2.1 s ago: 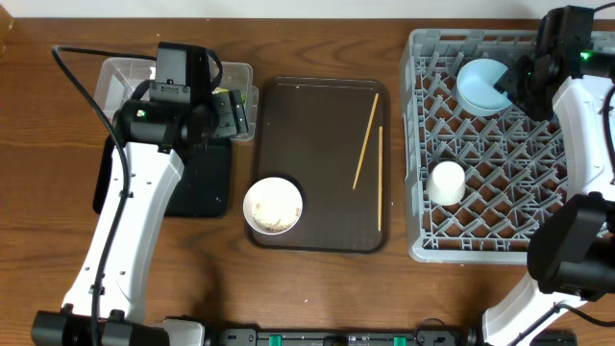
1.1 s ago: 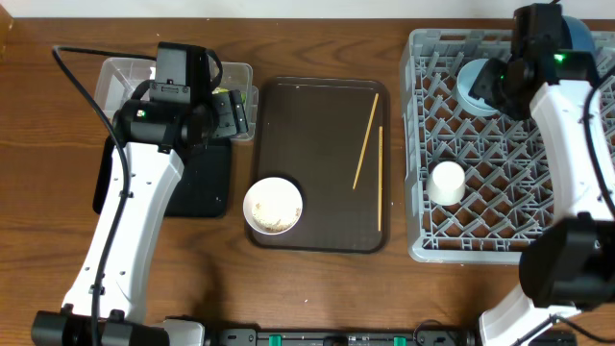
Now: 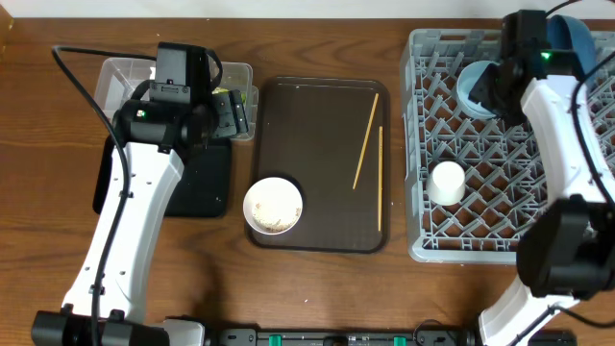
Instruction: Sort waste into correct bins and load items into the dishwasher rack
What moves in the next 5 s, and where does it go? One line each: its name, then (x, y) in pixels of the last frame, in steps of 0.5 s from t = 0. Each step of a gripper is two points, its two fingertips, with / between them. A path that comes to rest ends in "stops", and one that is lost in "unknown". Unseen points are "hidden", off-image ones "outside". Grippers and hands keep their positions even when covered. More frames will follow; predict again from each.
light blue bowl: (483, 89) (483, 89) (482, 89) (473, 88) (478, 70) (502, 36) (498, 41) (491, 52) (475, 67) (463, 94) hidden
right gripper: (470, 98)/(488, 111) (473, 103)/(490, 116) (475, 107)/(490, 119) (473, 102)/(483, 111) (485, 82)/(495, 90) (505, 51)/(511, 61) (505, 40)/(503, 51) (501, 40)/(494, 51) (480, 46)/(472, 59) (469, 31)/(464, 52) (444, 37)/(453, 65)

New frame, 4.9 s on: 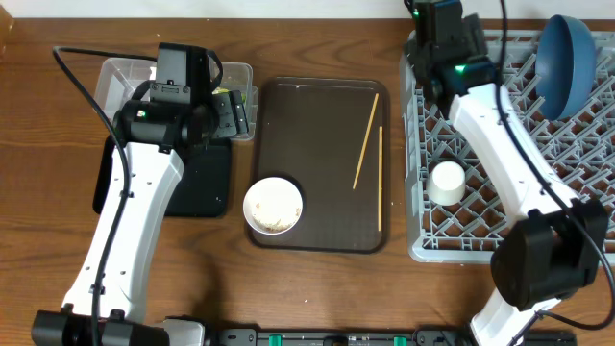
pinkish white bowl: (273, 206) (273, 206) (273, 206) (273, 206) (273, 206) (269, 202) (247, 183) (226, 164) (208, 153) (192, 146) (188, 145)
rice: (273, 210) (273, 210) (273, 210) (273, 210) (273, 210) (268, 207) (246, 189) (223, 171) (202, 170) (181, 179) (183, 184)
left gripper: (240, 131)/(219, 135) (244, 135)/(222, 139) (279, 163)/(255, 163) (313, 188)/(286, 185) (311, 195)/(286, 195) (303, 199)/(285, 198) (273, 174)/(259, 177) (243, 150)/(233, 155) (212, 136)/(206, 144) (182, 128)/(177, 138) (174, 126)/(169, 136)
right gripper: (475, 19)/(482, 50) (336, 99)/(348, 119) (367, 92)/(380, 109) (391, 88)/(405, 102) (392, 93)/(406, 106) (393, 94)/(406, 108) (393, 96)/(406, 109) stops

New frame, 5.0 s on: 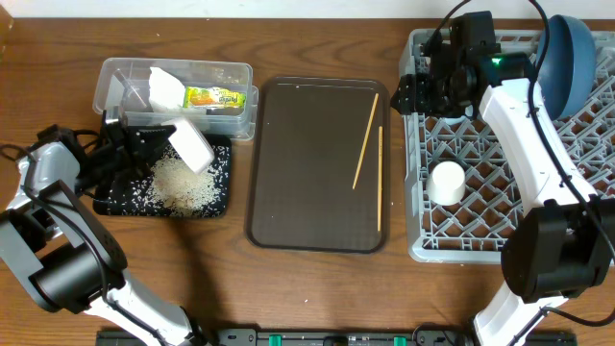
pinkish white bowl: (188, 145) (184, 147) (184, 147) (218, 140) (274, 154) (307, 172) (320, 178) (321, 176) (322, 175) (336, 164) (404, 121)
left gripper: (174, 126)/(169, 136) (166, 126)/(162, 136) (166, 126)/(162, 136) (217, 125)/(212, 135) (294, 154)/(286, 158) (318, 161)/(305, 165) (295, 123)/(279, 140) (269, 123)/(251, 137) (243, 123)/(224, 134) (223, 123)/(202, 132) (223, 123)/(202, 132)
right gripper: (392, 100)/(406, 113) (392, 101)/(406, 114) (392, 104)/(406, 116) (392, 104)/(406, 116) (392, 104)/(406, 116) (386, 105)/(399, 118) (372, 111)/(384, 125) (361, 130)/(372, 142) (349, 149)/(361, 158) (353, 157)/(365, 165) (422, 123)/(430, 134)

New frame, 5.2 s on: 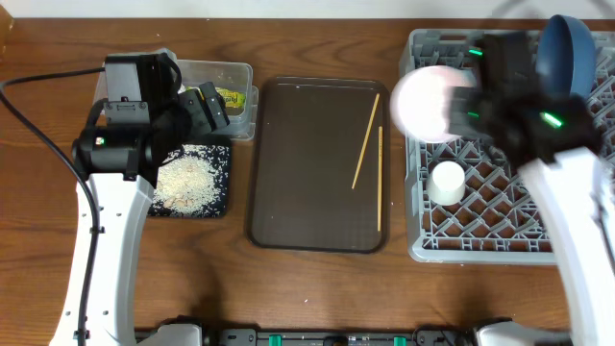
pinkish white bowl: (431, 104) hidden (536, 119) (508, 117) (511, 120) (513, 123) (516, 126) (501, 131) (474, 148) (468, 150) hidden
right gripper: (450, 109)/(455, 122) (533, 108)/(541, 117) (544, 109)/(548, 119) (517, 104)/(514, 115) (520, 106)/(516, 117) (523, 109)/(519, 119) (526, 111)/(521, 121) (504, 111)/(497, 121) (483, 105)/(471, 121) (469, 24)/(479, 58) (410, 74)/(426, 92)

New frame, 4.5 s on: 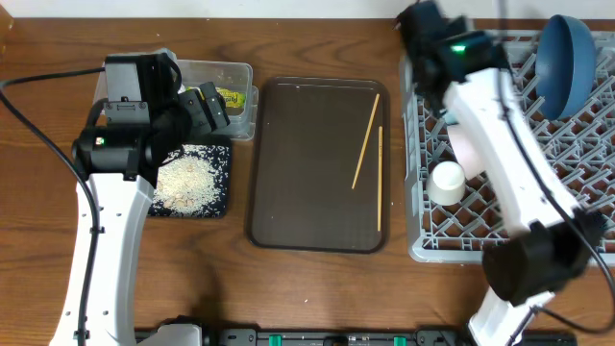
wooden chopstick: (365, 141) (365, 141) (365, 141) (365, 141) (365, 143) (361, 141) (375, 120) (459, 95) (500, 116) (501, 139) hidden
right gripper: (469, 24)/(479, 58) (410, 74)/(426, 92) (361, 120)/(383, 125) (355, 141)/(378, 146) (354, 152)/(374, 155) (357, 149)/(365, 149) (373, 126)/(381, 125) (456, 102)/(465, 101) (497, 117)/(506, 115) (481, 115)/(499, 114) (404, 119)/(428, 118)

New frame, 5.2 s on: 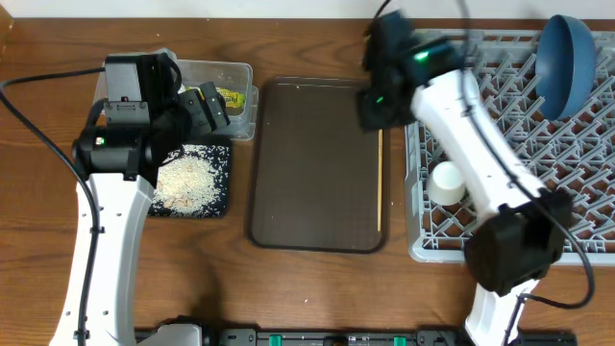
wooden chopstick: (380, 179) (380, 179) (380, 179) (393, 167) (428, 137) (463, 108) (507, 110) (523, 139) (496, 158) (491, 154) (491, 154)
right gripper: (363, 126)/(386, 125) (365, 144)/(386, 143) (366, 161)/(386, 160) (382, 161)/(399, 160) (419, 133)/(433, 132) (457, 104)/(468, 104) (503, 106)/(512, 105) (526, 119)/(540, 118) (511, 120)/(534, 117) (518, 151)/(544, 153) (536, 197)/(564, 207)

